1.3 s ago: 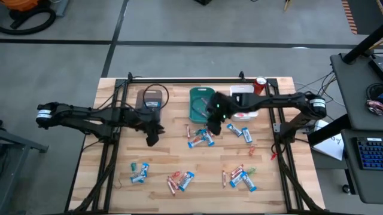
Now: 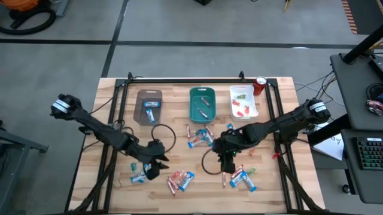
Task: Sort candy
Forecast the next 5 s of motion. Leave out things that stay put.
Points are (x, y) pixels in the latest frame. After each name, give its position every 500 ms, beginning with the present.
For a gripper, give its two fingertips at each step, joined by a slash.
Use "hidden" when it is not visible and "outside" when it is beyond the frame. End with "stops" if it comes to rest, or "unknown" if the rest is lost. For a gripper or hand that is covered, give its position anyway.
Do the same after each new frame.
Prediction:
red wrapped candy: (176, 174) (176, 174) (176, 173) (175, 172) (174, 167) (180, 149) (186, 148) (193, 147) (197, 146) (197, 146) hidden
robot's left gripper: (169, 161)/(169, 167) (174, 166)/(175, 172) (176, 171)/(177, 178) (174, 170)/(175, 175) (172, 166)/(172, 167) (180, 150)/(180, 150) (187, 143)/(187, 143) (191, 144)/(191, 144) (198, 146)/(198, 147) (196, 144)/(198, 147) (185, 135)/(190, 142)
robot's right gripper: (219, 161)/(219, 157) (219, 162)/(219, 158) (220, 163)/(220, 160) (219, 162)/(220, 158) (213, 158)/(214, 154) (194, 147)/(194, 143) (193, 144)/(194, 140) (193, 143)/(194, 139) (193, 146)/(193, 142) (193, 144)/(193, 144) (219, 104)/(219, 103)

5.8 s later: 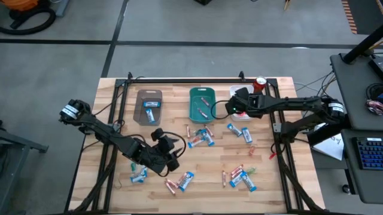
blue candy bar: (138, 177) (138, 177) hidden hidden (139, 177) hidden (162, 155) hidden hidden hidden hidden
robot's left gripper: (179, 141)/(183, 148) (154, 166)/(156, 172) (139, 172)/(141, 179) (141, 172)/(143, 179) (142, 174)/(143, 177) (144, 174)/(145, 177) (165, 162)/(165, 166) (168, 116)/(170, 119) (146, 100)/(149, 101) (148, 98)/(153, 102) (169, 111)/(172, 118)
robot's right gripper: (237, 98)/(241, 96) (228, 110)/(232, 107) (224, 115)/(228, 112) (224, 115)/(228, 112) (224, 115)/(228, 112) (224, 115)/(228, 112) (215, 123)/(218, 118) (215, 125)/(217, 120) (214, 126)/(217, 121) (213, 131)/(216, 127) (217, 166)/(220, 163)

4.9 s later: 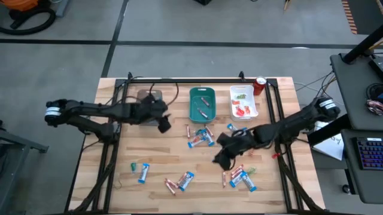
pink candy roll: (224, 179) (224, 179) (224, 179) hidden hidden hidden hidden hidden (205, 103) stops
robot's left gripper: (166, 108)/(170, 114) (170, 111)/(173, 118) (169, 110)/(173, 118) (170, 111)/(173, 118) (173, 123)/(176, 130) (173, 137)/(176, 143) (173, 141)/(176, 147) (173, 144)/(176, 150) (167, 171)/(166, 179) (165, 187)/(163, 195) (164, 192)/(162, 199)
robot's right gripper: (213, 162)/(215, 158) (228, 170)/(232, 166) (223, 176)/(227, 172) (220, 172)/(220, 172) (205, 158)/(205, 158) (204, 99)/(204, 99) (201, 94)/(201, 94) (199, 98)/(203, 94) (201, 114)/(205, 106) (203, 139)/(204, 129) (203, 140)/(205, 131)

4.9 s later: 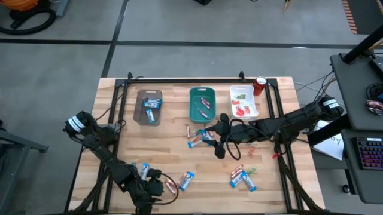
pink candy roll: (171, 188) (171, 188) (171, 188) (171, 189) (171, 190) (174, 175) (178, 163) (180, 157) (180, 156) (185, 135) hidden
robot's left gripper: (163, 193)/(162, 200) (171, 182)/(169, 189) (171, 184)/(169, 191) (171, 185)/(169, 192) (170, 188)/(170, 190) (172, 180)/(172, 181) (177, 156)/(177, 157) (181, 157)/(182, 158) (181, 156)/(182, 157) (179, 147)/(181, 155) (177, 146)/(180, 154)
robot's right gripper: (203, 140)/(205, 131) (203, 140)/(205, 131) (203, 140)/(205, 131) (203, 140)/(205, 131) (203, 140)/(205, 131) (196, 154)/(196, 144) (184, 162)/(183, 151) (179, 162)/(178, 153) (178, 157)/(178, 156) (181, 141)/(181, 140) (202, 99)/(203, 98)

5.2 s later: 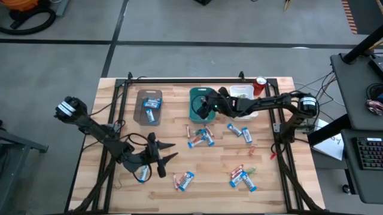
blue candy bar: (247, 135) (247, 135) hidden hidden hidden hidden hidden (218, 148) stops
robot's left gripper: (176, 145)/(178, 152) (172, 142)/(174, 150) (171, 136)/(172, 143) (174, 128)/(176, 135) (175, 126)/(176, 134) (175, 126)/(177, 133) (180, 135)/(181, 143) (187, 140)/(188, 147) (188, 145)/(188, 152) (187, 150)/(187, 158) (187, 150)/(187, 157)
robot's right gripper: (201, 100)/(205, 96) (199, 127)/(203, 120) (224, 152)/(230, 145) (244, 142)/(251, 136) (244, 140)/(250, 136) (245, 138)/(245, 138) (240, 138)/(240, 138) (225, 139)/(225, 139) (213, 148)/(213, 148) (215, 148)/(216, 147) (216, 150)/(218, 144)

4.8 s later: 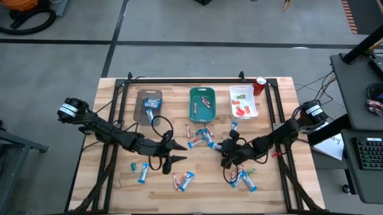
blue candy bar: (217, 148) (218, 148) (217, 148) (218, 146) (209, 142) (208, 142) (207, 142) (206, 142) hidden hidden (153, 105)
robot's left gripper: (187, 150)/(187, 157) (187, 150)/(187, 157) (187, 150)/(187, 157) (189, 149)/(189, 156) (195, 141)/(196, 148) (202, 140)/(203, 147) (203, 140)/(203, 140) (203, 140)/(203, 140) (186, 133)/(186, 133) (144, 105)/(144, 105) (141, 106)/(144, 108)
robot's right gripper: (216, 149)/(217, 145) (218, 152)/(220, 145) (220, 149)/(220, 149) (217, 146)/(217, 146) (207, 144)/(207, 144) (205, 142)/(205, 142) (205, 142)/(205, 142) (204, 143)/(205, 140) (204, 143)/(207, 136) stops

